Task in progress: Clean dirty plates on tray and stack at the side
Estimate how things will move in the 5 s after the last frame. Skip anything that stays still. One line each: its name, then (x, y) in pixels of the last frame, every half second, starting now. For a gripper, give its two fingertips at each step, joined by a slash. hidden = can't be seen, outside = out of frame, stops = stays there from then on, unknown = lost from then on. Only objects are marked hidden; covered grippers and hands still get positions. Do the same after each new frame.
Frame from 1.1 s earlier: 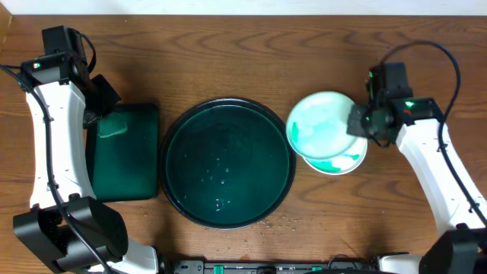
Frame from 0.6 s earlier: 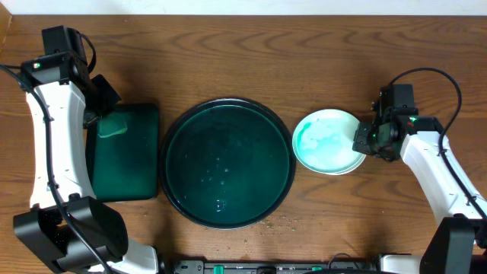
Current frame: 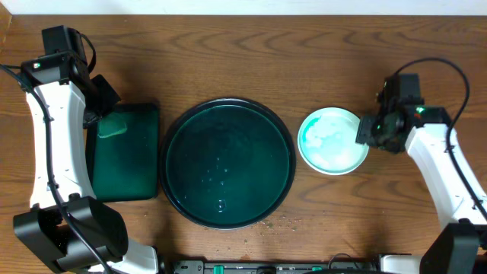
green sponge: (110, 121) (126, 139) stops
robot's left gripper: (100, 114)/(102, 113) (93, 122)/(110, 110) (87, 128)/(117, 107) (87, 128)/(117, 107) (87, 128)/(117, 107) (87, 128)/(117, 107) (87, 128)/(117, 107) (87, 128)/(117, 107) (87, 128)/(117, 107) (76, 97)/(110, 77) (104, 124)/(143, 118)
robot's right gripper: (359, 130)/(378, 136) (360, 103)/(392, 109) (357, 103)/(391, 111) (354, 103)/(394, 111) (357, 95)/(398, 102) (371, 123)/(416, 123) (368, 156)/(411, 158) stops

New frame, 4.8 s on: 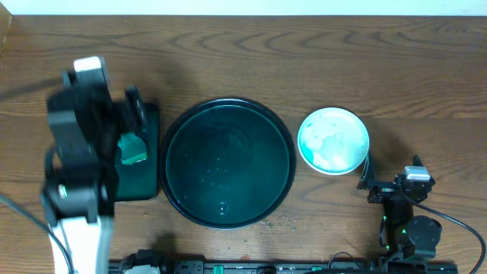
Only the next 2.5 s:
robot's left gripper: (93, 97)/(134, 89) (117, 158)/(155, 152) (119, 166)/(156, 160) (116, 161)/(153, 154) stops

